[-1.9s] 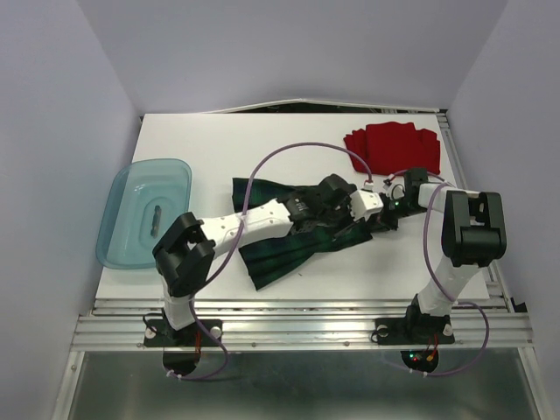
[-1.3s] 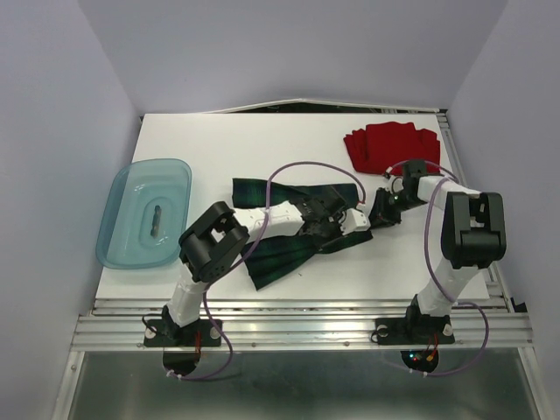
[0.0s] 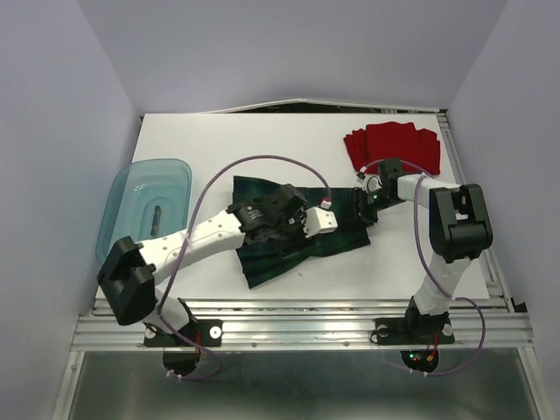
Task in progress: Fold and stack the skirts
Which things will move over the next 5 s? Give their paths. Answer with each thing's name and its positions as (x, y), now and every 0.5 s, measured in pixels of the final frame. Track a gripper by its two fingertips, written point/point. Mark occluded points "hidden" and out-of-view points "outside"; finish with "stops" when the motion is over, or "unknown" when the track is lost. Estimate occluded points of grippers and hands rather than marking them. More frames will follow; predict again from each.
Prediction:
green plaid skirt: (293, 227) (293, 227) (297, 216) (297, 221) (297, 226) (297, 227) (299, 223) (304, 219) (300, 219) (295, 220) (293, 221)
robot's left gripper: (295, 234)/(300, 253) (266, 257)/(271, 280) (260, 242)/(260, 242) (247, 254)/(249, 269) (264, 219)/(272, 233) (263, 239)/(271, 248) (263, 231)/(268, 241) (262, 205)/(264, 216) (263, 156)/(273, 170) (234, 196)/(254, 201) (229, 207)/(250, 205)
robot's right gripper: (341, 227)/(347, 229) (342, 228)/(347, 230) (343, 231)/(348, 232) (343, 235)/(348, 237) (343, 237)/(349, 238) (344, 240)/(352, 241) (339, 169)/(349, 168) (342, 221)/(348, 221) (330, 242)/(339, 244) (324, 221)/(333, 221) (320, 230)/(329, 229)

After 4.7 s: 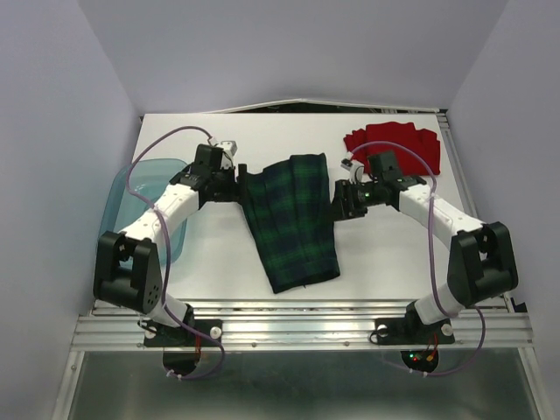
robot's left gripper: (228, 196)/(249, 197) (237, 202)/(256, 199) (257, 190)/(257, 190) (259, 196)/(259, 196) (250, 193)/(261, 197) (230, 156)/(252, 172) (236, 174)/(256, 192) (264, 233)/(268, 262) (284, 263)/(282, 293) (283, 279)/(282, 293) (286, 277)/(286, 285)
robot's right gripper: (323, 220)/(331, 219) (322, 241)/(331, 239) (322, 249)/(330, 247) (310, 206)/(319, 201) (295, 209)/(302, 207) (289, 209)/(293, 209) (291, 198)/(298, 198) (290, 258)/(294, 259) stops

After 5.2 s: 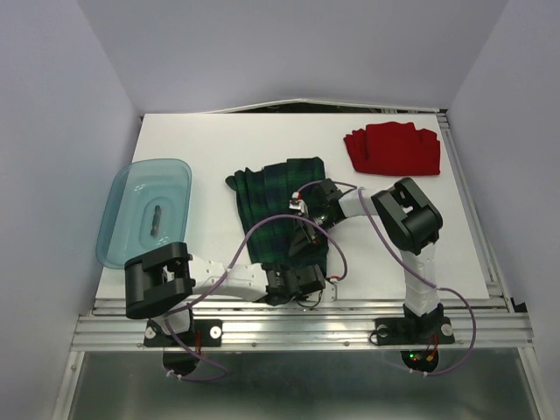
green plaid skirt: (283, 220) (286, 229) (292, 241) (291, 247) stops
robot's left gripper: (287, 281)/(287, 281) (292, 295)/(292, 295) (300, 295)/(300, 295) (303, 246)/(303, 246) (294, 260)/(294, 260) (293, 266)/(293, 266) (287, 243)/(287, 243) (287, 220)/(287, 220) (279, 216)/(279, 216) (282, 220)/(282, 220) (284, 225)/(284, 225)
robot's right gripper: (289, 258)/(293, 260) (286, 228)/(294, 227) (282, 213)/(291, 212) (286, 231)/(291, 230) (283, 227)/(291, 224) (272, 207)/(280, 203) (284, 227)/(287, 225) (285, 230)/(287, 228) (285, 231)/(287, 229) (284, 224)/(289, 222) (291, 200)/(294, 199)

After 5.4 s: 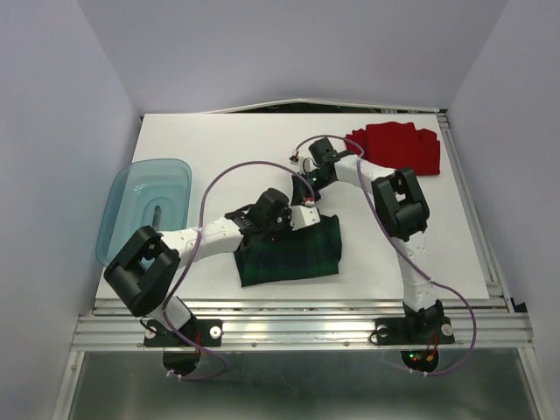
green plaid skirt: (289, 249) (286, 245) (287, 239) (291, 227) (290, 227) (290, 228) (290, 226) (293, 222) (295, 219) stops
robot's left gripper: (282, 222)/(282, 222) (279, 219)/(279, 219) (284, 214)/(284, 214) (286, 205)/(287, 206) (286, 202)/(287, 205) (259, 189)/(267, 198) (273, 243)/(277, 246) (275, 240)/(279, 240) (270, 205)/(276, 213) stops
robot's right gripper: (291, 212)/(291, 212) (290, 216)/(290, 216) (358, 162)/(368, 165) (317, 211)/(323, 209) (300, 238)/(306, 239) (297, 237)/(302, 240) (295, 234)/(302, 238) (303, 231)/(309, 236) (306, 203)/(313, 202) (303, 197)/(311, 199) (303, 202)/(310, 205)

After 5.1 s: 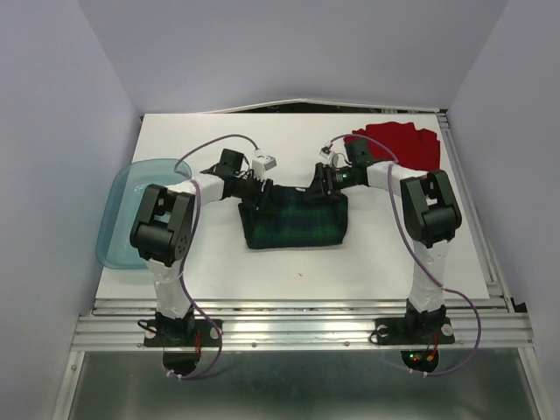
green plaid skirt: (294, 216) (294, 216) (294, 216) (294, 216) (293, 215) (292, 214) (293, 212) (295, 210) (297, 208) (299, 205) (300, 205)
robot's left gripper: (269, 207)/(277, 211) (236, 139)/(258, 160) (282, 189)/(292, 215) (302, 219)/(308, 245) (306, 227)/(309, 251) (307, 232)/(307, 250) (312, 238)/(312, 239) (311, 226)/(312, 227) (316, 226)/(317, 227) (317, 223)/(318, 224) (303, 209)/(311, 224)
robot's right gripper: (302, 200)/(310, 203) (320, 176)/(338, 170) (343, 212)/(365, 213) (334, 230)/(351, 235) (329, 228)/(345, 234) (326, 227)/(341, 233) (326, 225)/(342, 233) (323, 221)/(337, 232) (321, 209)/(331, 224) (320, 210)/(327, 221) (324, 214)/(326, 217)

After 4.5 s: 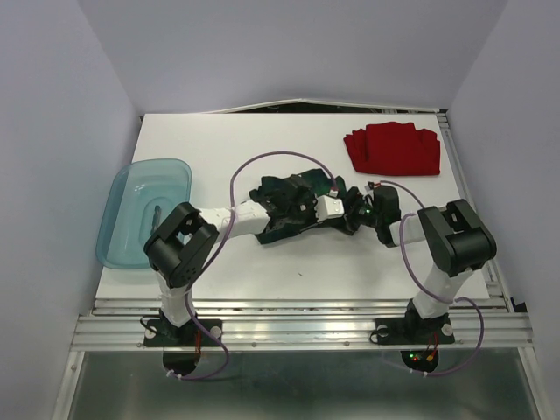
green plaid skirt: (299, 205) (300, 205) (301, 202) (301, 200) (304, 194) (312, 181) (329, 145) (370, 104) (398, 115) (398, 136) (397, 138)
robot's left gripper: (317, 223)/(318, 224) (307, 212)/(312, 227) (252, 210)/(272, 212) (256, 237)/(275, 231) (263, 229)/(276, 224) (280, 201)/(280, 201) (300, 163)/(300, 163) (333, 117)/(333, 117) (362, 139)/(362, 139) (363, 145)/(363, 145) (360, 151)/(360, 151)
robot's right gripper: (320, 210)/(327, 221) (324, 214)/(326, 217) (326, 209)/(329, 212) (327, 208)/(330, 210) (328, 207)/(331, 209) (334, 189)/(338, 191) (349, 157)/(354, 157) (388, 113)/(392, 114) (428, 120)/(432, 121) (424, 145)/(427, 147) (423, 149)/(426, 151)

